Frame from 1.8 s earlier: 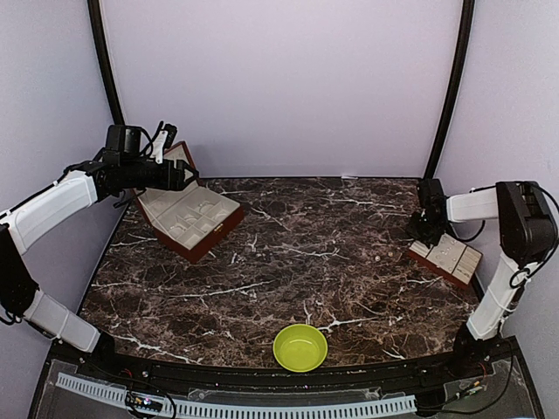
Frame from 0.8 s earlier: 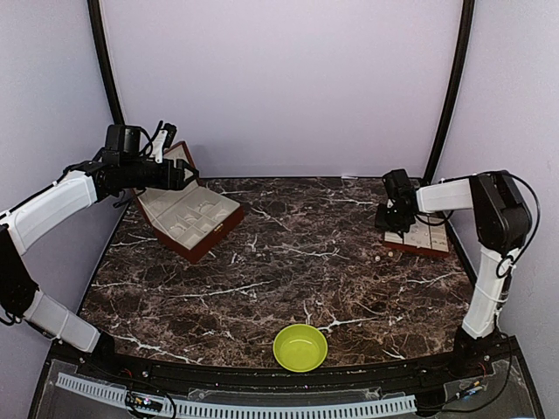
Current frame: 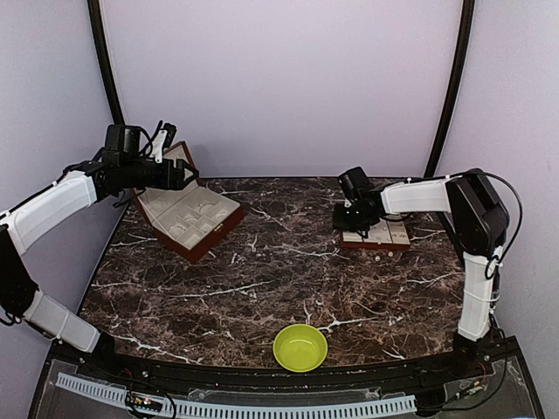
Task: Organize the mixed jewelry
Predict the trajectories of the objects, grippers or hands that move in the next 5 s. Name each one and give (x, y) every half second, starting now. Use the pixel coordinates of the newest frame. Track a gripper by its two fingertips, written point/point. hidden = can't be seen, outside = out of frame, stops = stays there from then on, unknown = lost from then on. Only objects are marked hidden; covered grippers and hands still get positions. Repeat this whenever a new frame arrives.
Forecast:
flat jewelry tray with cream inserts: (375, 233) (352, 234) (348, 233) stops
robot's left gripper: (179, 173)/(198, 174) (179, 171)/(198, 173) (179, 172)/(198, 173) (177, 176)/(197, 177) (192, 179)/(212, 183) (212, 167)/(232, 173) (210, 172)/(230, 178) stops
robot's right gripper: (341, 224)/(342, 225) (317, 233)/(317, 233) (306, 233)/(315, 233) (311, 217)/(331, 218) (365, 232)/(382, 234) (387, 246)/(398, 249) (362, 260)/(370, 260) (349, 264)/(353, 264) stops

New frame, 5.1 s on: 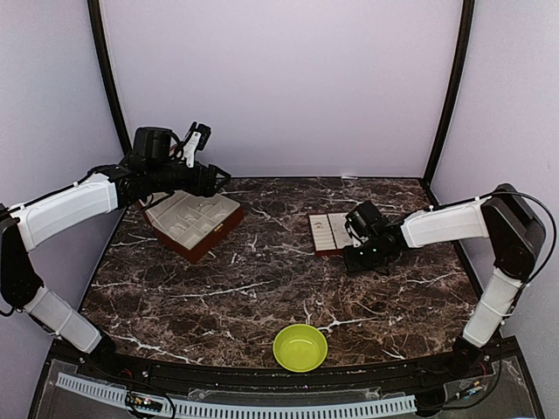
small gold ring: hidden hidden hidden hidden hidden (306, 237) (294, 239) (290, 244) (291, 249) (293, 249) (295, 242)
robot's left gripper: (210, 172)/(230, 178) (210, 172)/(230, 178) (210, 172)/(230, 178) (210, 172)/(230, 178) (221, 181)/(239, 191) (273, 227)/(275, 258) (290, 239)/(288, 268) (292, 246)/(291, 263) (293, 252)/(292, 257) (293, 257)/(293, 258) (294, 241)/(294, 241)
robot's right gripper: (349, 265)/(353, 265) (349, 264)/(354, 263) (350, 266)/(354, 265) (352, 265)/(352, 265) (338, 241)/(338, 241) (310, 232)/(310, 232) (295, 239)/(295, 239) (290, 245)/(290, 245) (290, 247)/(290, 248) (291, 246)/(291, 247) (313, 221)/(317, 225)

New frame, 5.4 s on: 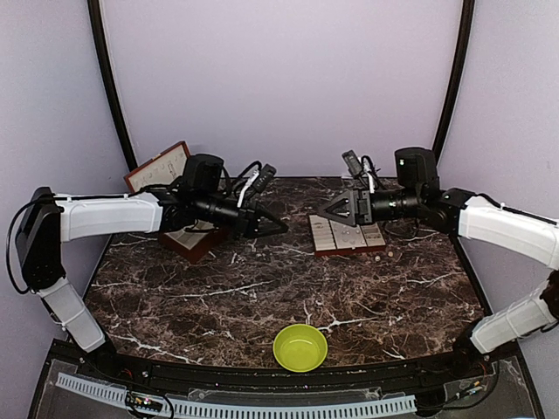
small gold ring: (288, 230) (286, 239) (286, 241) (286, 241) (286, 238) (307, 228) (329, 238) hidden hidden hidden hidden
robot's left gripper: (286, 229)/(286, 229) (284, 240)/(284, 240) (284, 242)/(284, 243) (286, 243)/(286, 244) (286, 243)/(286, 243) (275, 225)/(280, 237) (241, 190)/(251, 203) (240, 194)/(250, 207) stops
robot's right gripper: (318, 213)/(326, 213) (298, 237)/(304, 234) (289, 235)/(293, 233) (284, 234)/(286, 233) (285, 234)/(286, 234) (303, 229)/(304, 228) (330, 236)/(331, 235) (327, 237)/(328, 236) (323, 237)/(324, 236) (321, 240)/(322, 239) (321, 241)/(322, 239)

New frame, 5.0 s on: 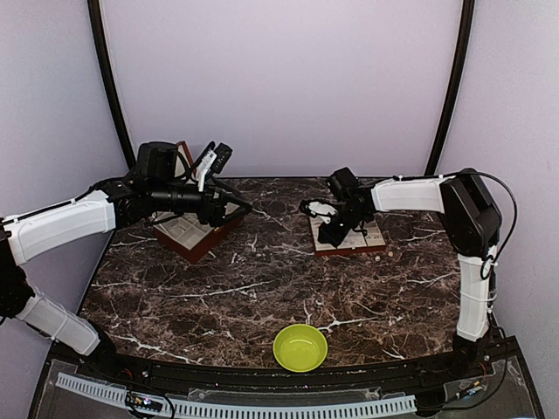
small gold ring: hidden hidden hidden hidden (321, 238) hidden hidden hidden hidden (323, 233) (319, 226)
robot's left gripper: (240, 196)/(250, 209) (241, 197)/(250, 210) (241, 198)/(251, 211) (241, 199)/(251, 212) (241, 199)/(251, 212) (241, 199)/(251, 212) (241, 199)/(251, 212) (241, 199)/(251, 212) (241, 199)/(251, 212) (242, 198)/(254, 206) (274, 225)/(291, 228)
robot's right gripper: (321, 241)/(322, 239) (322, 242)/(326, 236) (323, 240)/(326, 237) (325, 239)/(326, 239) (325, 233)/(327, 230) (322, 236)/(325, 233) (318, 237)/(320, 234) (319, 238)/(322, 235) (321, 238)/(322, 237) (327, 229)/(327, 229) (350, 220)/(351, 220)

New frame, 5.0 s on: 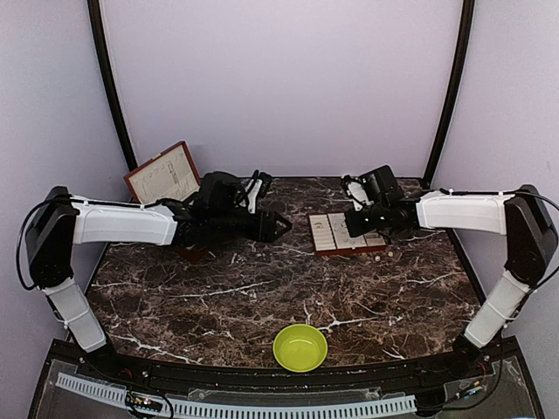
flat jewelry tray with cream inserts: (347, 233) (347, 233) (347, 233) (347, 233) (345, 234) (338, 241) (331, 249) (325, 257) (325, 264) stops
small gold ring: (319, 226) (319, 226) (319, 226) (319, 226) (318, 226) (315, 228) (312, 230) (310, 233) (312, 238) stops
robot's left gripper: (272, 222)/(289, 225) (296, 234)/(311, 232) (305, 241)/(318, 239) (309, 240)/(317, 239) (307, 240)/(312, 240) (299, 240)/(306, 241) (289, 240)/(293, 241) (289, 244)/(291, 245) (292, 244)/(293, 246) (299, 214)/(308, 224) (287, 199)/(299, 204)
robot's right gripper: (348, 221)/(348, 220) (368, 224)/(368, 224) (372, 228)/(372, 228) (374, 229)/(375, 229) (377, 229)/(378, 229) (378, 230)/(378, 230) (381, 231)/(381, 231) (382, 231)/(383, 231) (380, 233)/(381, 233) (376, 234)/(377, 234) (364, 234)/(364, 234)

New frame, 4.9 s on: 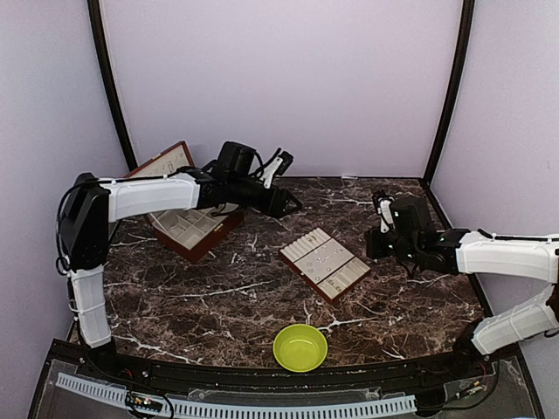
robot's left gripper: (289, 202)/(301, 208) (304, 218)/(315, 217) (320, 228)/(329, 226) (327, 232)/(333, 231) (331, 236)/(333, 236) (334, 235)/(334, 235) (325, 244)/(325, 244) (307, 233)/(306, 233) (305, 235)/(305, 235) stops
robot's right gripper: (366, 235)/(366, 235) (352, 229)/(352, 229) (341, 226)/(342, 226) (338, 228)/(338, 227) (337, 230)/(338, 230) (338, 225)/(350, 221) (341, 226)/(357, 219) (334, 240)/(339, 236) (316, 236)/(318, 234) (311, 238)/(313, 237) (310, 236)/(311, 236)

